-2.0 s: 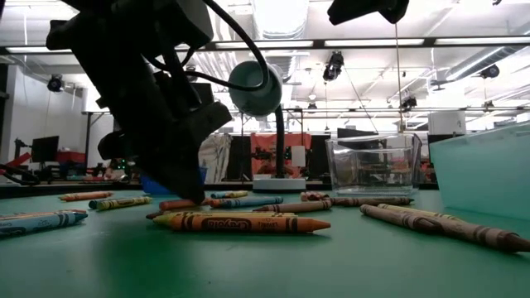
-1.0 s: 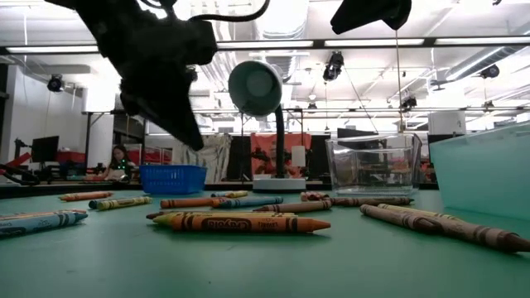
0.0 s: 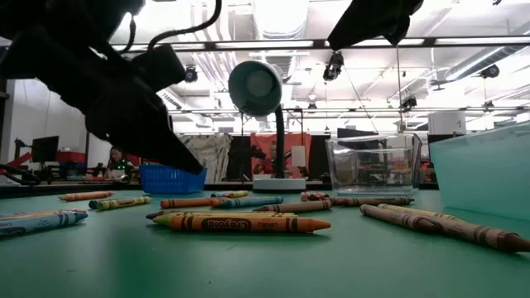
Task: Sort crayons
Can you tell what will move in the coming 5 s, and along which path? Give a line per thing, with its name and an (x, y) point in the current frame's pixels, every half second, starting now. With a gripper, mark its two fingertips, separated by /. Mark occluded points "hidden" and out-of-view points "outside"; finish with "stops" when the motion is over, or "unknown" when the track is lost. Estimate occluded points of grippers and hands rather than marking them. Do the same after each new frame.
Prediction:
orange crayon: (238, 202) (238, 202) (238, 202) (250, 202) (248, 202) stops
blue crayon: (251, 202) (251, 202) (251, 202) (283, 203) (292, 204) (300, 204) (309, 205) stops
robot's left gripper: (200, 167)/(201, 168) (198, 186)/(199, 190) (194, 203)/(196, 208) (192, 201)/(192, 202) (189, 153)/(189, 153) (209, 22)/(209, 22) outside outside outside outside outside
robot's right gripper: (331, 45)/(332, 48) (330, 45)/(331, 48) (328, 42)/(329, 45) (328, 42)/(329, 45) (328, 41)/(329, 45) (307, 29)/(307, 32) outside outside outside outside outside

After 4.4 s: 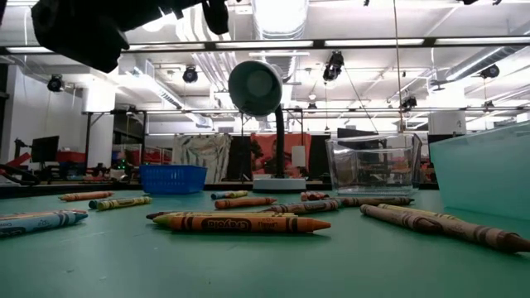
orange crayon: hidden hidden hidden (328, 67) (371, 118) (382, 147) (381, 165) (380, 188) stops
robot's left gripper: outside outside outside outside outside outside outside (171, 1)/outside (201, 32)/(203, 24) (187, 71)/(189, 69) (108, 135)/(113, 135)
robot's right gripper: outside outside outside (326, 72)/(327, 72) (363, 121)/(364, 121) (373, 148)/(373, 147) (372, 153)/(373, 152) (370, 145)/(371, 144) (348, 92)/(349, 92) (325, 55)/(326, 57) (322, 49)/(323, 52)

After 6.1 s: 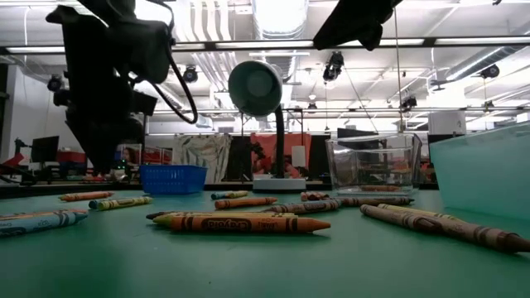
orange crayon: (88, 196) (88, 196) (88, 196) (89, 196) (91, 196) (91, 196) (91, 196) (91, 196) (92, 196) (92, 196) (115, 160)
robot's left gripper: (98, 165)/(104, 171) (94, 177)/(100, 183) (94, 187)/(99, 193) (96, 191)/(101, 197) (105, 186)/(109, 192) (122, 150)/(129, 149) (99, 166)/(105, 164) (104, 167)/(112, 166) (97, 183)/(105, 184) (96, 191)/(103, 193) (96, 197)/(97, 197)

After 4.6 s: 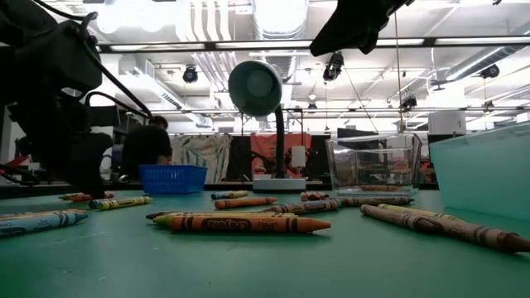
orange crayon: (92, 196) (121, 151) (149, 105) (178, 60) (192, 34) (200, 22) stops
robot's left gripper: (94, 194)/(101, 196) (96, 196)/(96, 196) (144, 129)/(144, 129) (179, 57)/(179, 57) (193, 19)/(193, 19) (201, 19)/(201, 19) stops
robot's right gripper: (312, 51)/(312, 54) (311, 51)/(312, 53) (311, 56)/(312, 58) (285, 41)/(286, 43) (234, 18)/(236, 20) (210, 6)/(212, 9) (211, 2)/(213, 5) (208, 4)/(211, 7) (213, 2)/(215, 4) outside/(218, 10) (205, 3)/(215, 16)

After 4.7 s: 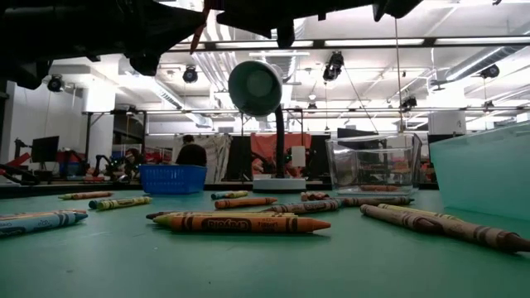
orange crayon: (200, 24) (203, 22) (205, 22) (228, 34) (289, 64) (367, 116) (388, 146) (381, 172) (371, 188) stops
robot's left gripper: (201, 19)/(201, 19) (203, 17)/(203, 17) (205, 17)/(205, 17) (206, 21)/(206, 13) (204, 33)/(206, 21) (207, 30)/(211, 19) (209, 38)/(213, 27) (209, 39)/(213, 28) (195, 58)/(203, 50) (198, 67)/(203, 53) (179, 118)/(185, 102)
robot's right gripper: (207, 8)/(218, 20) outside/(212, 10) outside (210, 10)/(210, 10) (285, 43)/(285, 43) (364, 115)/(365, 115) (374, 142)/(375, 141) (371, 140)/(375, 137) (360, 106)/(365, 104) (340, 63)/(343, 64) (336, 56)/(339, 58)

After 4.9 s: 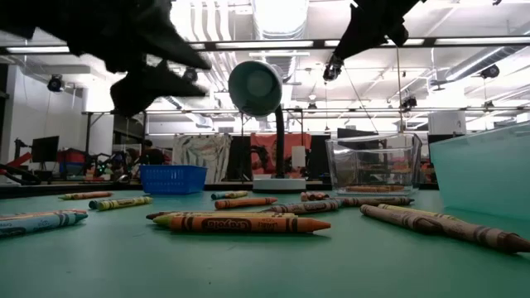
blue crayon: (113, 203) (113, 203) (112, 203) (111, 203) (110, 201) (109, 194) (128, 145) (153, 81) (179, 16) (195, 2) (208, 2)
robot's left gripper: (204, 92)/(208, 71) (125, 154)/(135, 151) (118, 185)/(128, 189) (115, 199)/(124, 206) (119, 201)/(124, 205) (119, 195)/(120, 196) (138, 145)/(138, 145) (170, 58)/(170, 58) outside outside outside
robot's right gripper: (337, 55)/(340, 57) (333, 65)/(336, 66) (332, 67)/(335, 68) (331, 67)/(335, 69) (332, 67)/(335, 69) (334, 72)/(337, 74) (334, 76)/(337, 77) (325, 76)/(328, 77) (282, 12)/(283, 16) outside outside

